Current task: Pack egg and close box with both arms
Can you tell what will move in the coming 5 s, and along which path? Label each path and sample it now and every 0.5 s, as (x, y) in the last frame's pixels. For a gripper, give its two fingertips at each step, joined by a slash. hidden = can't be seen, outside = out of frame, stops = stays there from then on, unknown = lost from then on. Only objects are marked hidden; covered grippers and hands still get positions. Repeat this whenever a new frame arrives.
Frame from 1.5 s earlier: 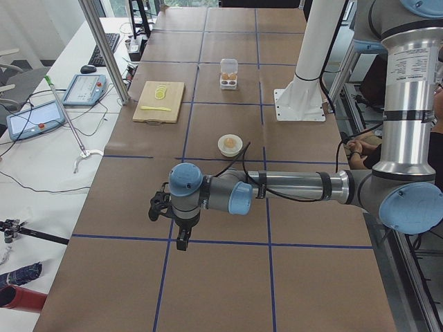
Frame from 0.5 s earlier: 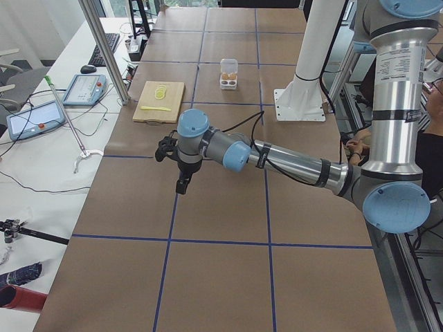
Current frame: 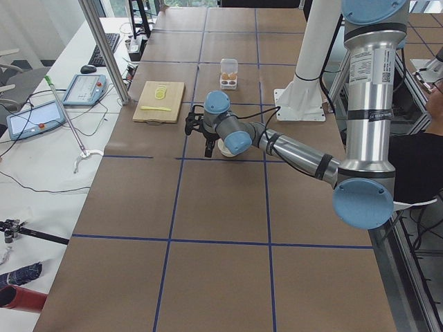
brown egg: hidden hidden hidden (229, 143) (229, 143) (229, 143) (229, 143) (229, 143) (229, 143) (228, 140) (221, 115)
robot's left gripper: (209, 155)/(213, 137) (223, 149)/(224, 133) (224, 150)/(225, 136) (228, 150)/(229, 137) (229, 152)/(230, 139) (230, 152)/(231, 140) (232, 152)/(233, 140) (232, 152)/(233, 141) (232, 149)/(233, 142) (231, 146)/(232, 139) (225, 128)/(226, 120)

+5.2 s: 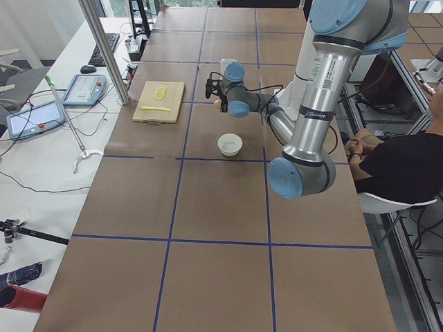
brown egg: (218, 104) (221, 93) (224, 81) (226, 76) (226, 77) hidden hidden hidden hidden hidden (225, 81)
robot's left gripper: (222, 112)/(223, 104) (227, 86)/(228, 79) (228, 80)/(229, 73) (230, 81)/(231, 74) (229, 83)/(231, 69) (222, 85)/(224, 71) (211, 90)/(212, 75) (195, 102)/(198, 87) (183, 124)/(190, 110) (179, 139)/(187, 125) (175, 163)/(186, 148)
robot's right gripper: (219, 7)/(220, 2) (220, 7)/(220, 3) (220, 7)/(221, 3) (220, 7)/(221, 3) (220, 7)/(220, 3) (217, 9)/(218, 6) (216, 27)/(218, 25) (226, 46)/(226, 46) (234, 63)/(234, 63) (233, 78)/(233, 78) (224, 72)/(224, 70)

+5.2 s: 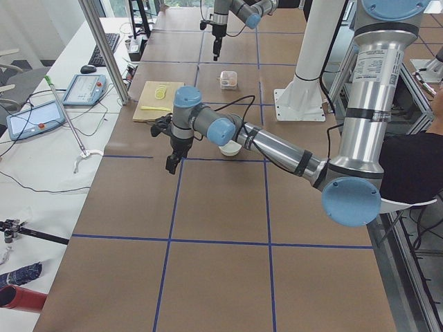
robot's left gripper: (173, 173)/(184, 158) (164, 200)/(177, 183) (170, 232)/(183, 211) (183, 242)/(192, 219) (185, 245)/(194, 221) stops
robot's right gripper: (216, 63)/(218, 60) (209, 39)/(208, 31) (214, 14)/(213, 8) (219, 7)/(219, 2) stops

